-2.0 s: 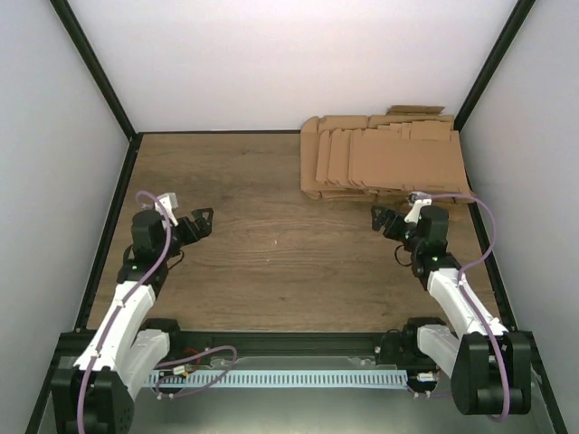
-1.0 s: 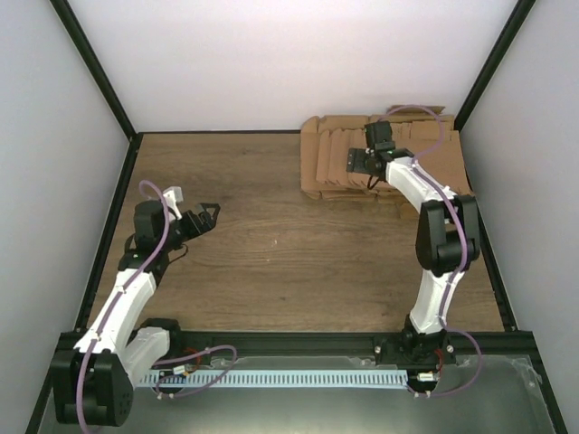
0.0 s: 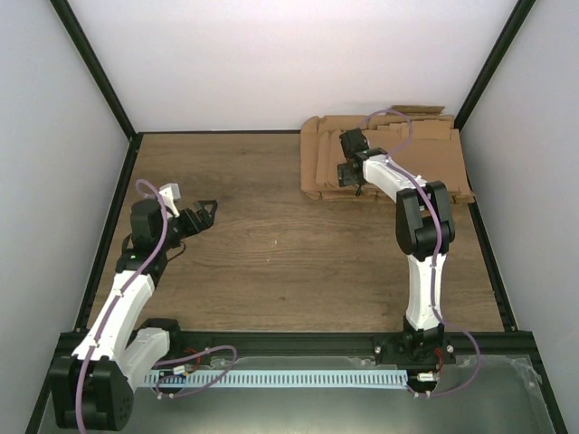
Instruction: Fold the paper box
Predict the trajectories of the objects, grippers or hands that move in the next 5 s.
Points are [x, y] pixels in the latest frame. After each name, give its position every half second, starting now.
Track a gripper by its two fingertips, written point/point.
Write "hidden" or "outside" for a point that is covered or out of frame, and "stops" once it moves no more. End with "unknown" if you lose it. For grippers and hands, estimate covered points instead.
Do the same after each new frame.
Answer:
flat cardboard box blank: [408, 162] [415, 160] [420, 159] [424, 158] [429, 157] [434, 157] [429, 157] [403, 157] [385, 160] [377, 162] [377, 162]
robot's left gripper: [193, 211]/[216, 202] [193, 211]/[216, 202] [192, 210]/[216, 202] [192, 208]/[216, 200] [192, 208]/[216, 200] [191, 208]/[215, 200] [191, 207]/[215, 200] [191, 206]/[215, 198] [190, 205]/[215, 197] [193, 210]/[215, 198] [205, 208]/[225, 198]
robot's right gripper: [348, 178]/[376, 175] [356, 182]/[382, 178] [369, 177]/[382, 174] [361, 183]/[378, 178] [372, 183]/[386, 179] [385, 183]/[386, 182] [386, 174]/[386, 174] [335, 184]/[335, 184] [300, 192]/[320, 184] [288, 191]/[321, 179] [296, 187]/[329, 178]

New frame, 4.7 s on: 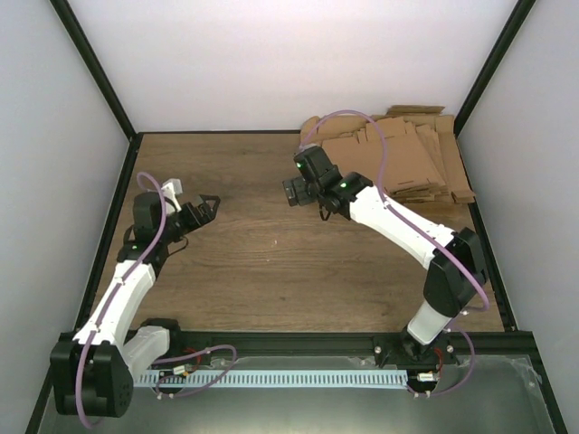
flat cardboard box blank: [377, 162] [377, 162] [377, 162] [377, 162] [378, 162] [380, 162] [380, 162] [381, 161] [382, 161] [386, 160] [391, 159]
robot's left gripper: [197, 210]/[219, 198] [217, 212]/[236, 203] [246, 218]/[265, 212] [265, 202]/[281, 194] [260, 194]/[278, 187] [234, 198]/[258, 192] stops
robot's right gripper: [291, 187]/[324, 176] [310, 179]/[343, 175] [330, 175]/[360, 179] [330, 182]/[356, 188] [308, 180]/[338, 174] [319, 188]/[343, 178] [316, 185]/[341, 175] [319, 186]/[342, 176] [327, 185]/[344, 178] [340, 170]/[340, 170] [336, 167]/[347, 163]

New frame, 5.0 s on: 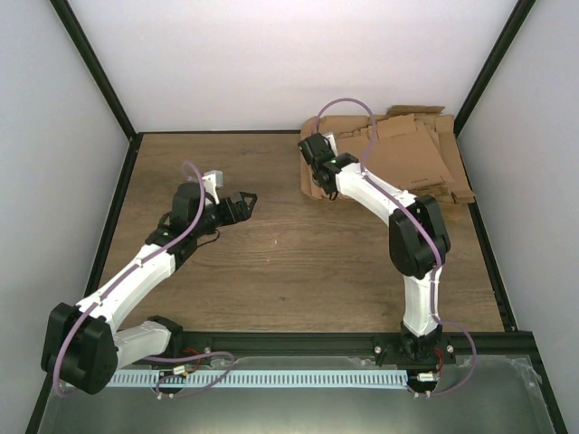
flat cardboard box blank: [391, 159] [386, 160] [385, 161] [385, 161] [383, 161] [379, 161] [378, 161] [378, 161] [378, 161] [372, 158] [355, 151]
robot's left gripper: [232, 202]/[256, 196] [238, 203]/[261, 198] [242, 204]/[264, 199] stops
robot's right gripper: [336, 168]/[347, 164] [355, 172]/[369, 171] [416, 145]/[431, 155] [441, 148]/[460, 166] [434, 150]/[451, 168] [427, 151]/[440, 165] [431, 159]/[446, 174] [422, 160]/[436, 174] [424, 159]/[443, 174] [424, 163]/[444, 178] [392, 164]/[412, 176]

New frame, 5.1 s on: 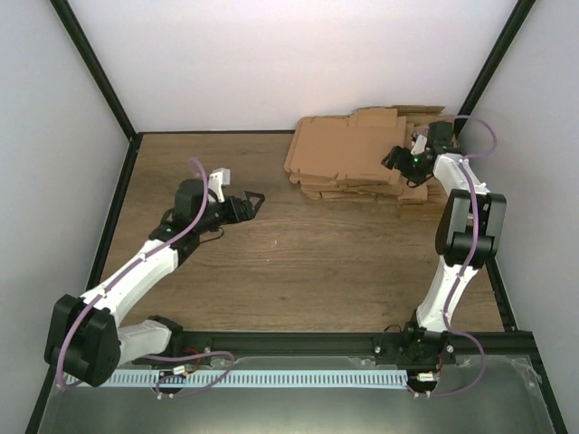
robot's left gripper: [242, 201]/[264, 197] [250, 187]/[272, 180] [268, 166]/[275, 162] [259, 161]/[263, 159] [269, 170]/[272, 168] [275, 172]/[278, 169] [277, 173]/[280, 171] [283, 175]/[285, 173] [283, 176]/[285, 173] [280, 178]/[286, 174] [261, 179]/[273, 172]
robot's right gripper: [384, 162]/[403, 173] [382, 156]/[399, 167] [385, 153]/[400, 165] [385, 156]/[400, 168] [385, 157]/[400, 169] [386, 158]/[401, 170] [384, 158]/[400, 170] [380, 158]/[393, 169] [384, 158]/[393, 165] [390, 157]/[391, 158] [396, 150]/[396, 150]

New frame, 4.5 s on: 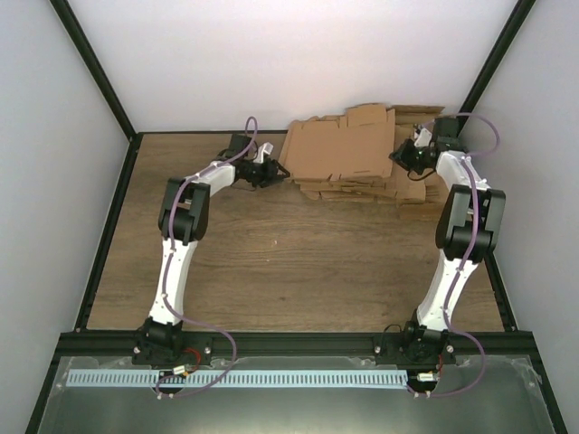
flat cardboard box blank: [341, 146] [347, 138] [353, 130] [355, 126] [328, 123] [275, 132] [254, 204] [228, 252] stops
robot's left gripper: [279, 178]/[286, 173] [258, 178]/[270, 171] [231, 169]/[254, 158] [208, 170]/[234, 157] [193, 169]/[220, 158] [163, 162]/[194, 152] [171, 190]/[201, 178] [191, 217]/[219, 205] [224, 184]/[248, 173] [248, 170]/[265, 162] [266, 166]/[273, 162]
robot's right gripper: [391, 156]/[391, 157] [396, 149]/[396, 149] [401, 136]/[402, 137] [401, 129]/[401, 129] [374, 123]/[375, 123] [328, 120]/[328, 120] [313, 208]/[314, 208] [287, 201]/[304, 203] [298, 177]/[318, 177] [306, 172]/[327, 171] [310, 170]/[331, 169]

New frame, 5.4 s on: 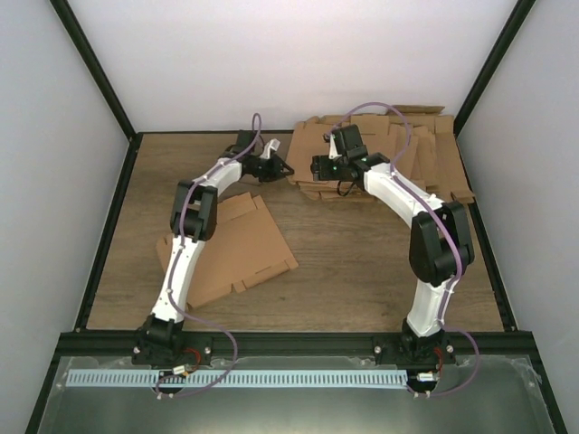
robot's left gripper: [288, 173]/[290, 171] [301, 177]/[303, 176] [304, 178]/[309, 174] [296, 176]/[310, 169] [241, 169]/[263, 159] [201, 181]/[229, 170] [189, 244]/[218, 230] [213, 272]/[235, 257] [223, 276]/[242, 259] stops
robot's right gripper: [313, 168]/[335, 166] [315, 171]/[337, 170] [317, 173]/[339, 172] [315, 170]/[340, 169] [310, 173]/[335, 172] [293, 211]/[312, 211] [287, 241]/[304, 240] [287, 252]/[302, 254] [283, 253]/[296, 256] [288, 252]/[299, 255] [291, 253]/[297, 254]

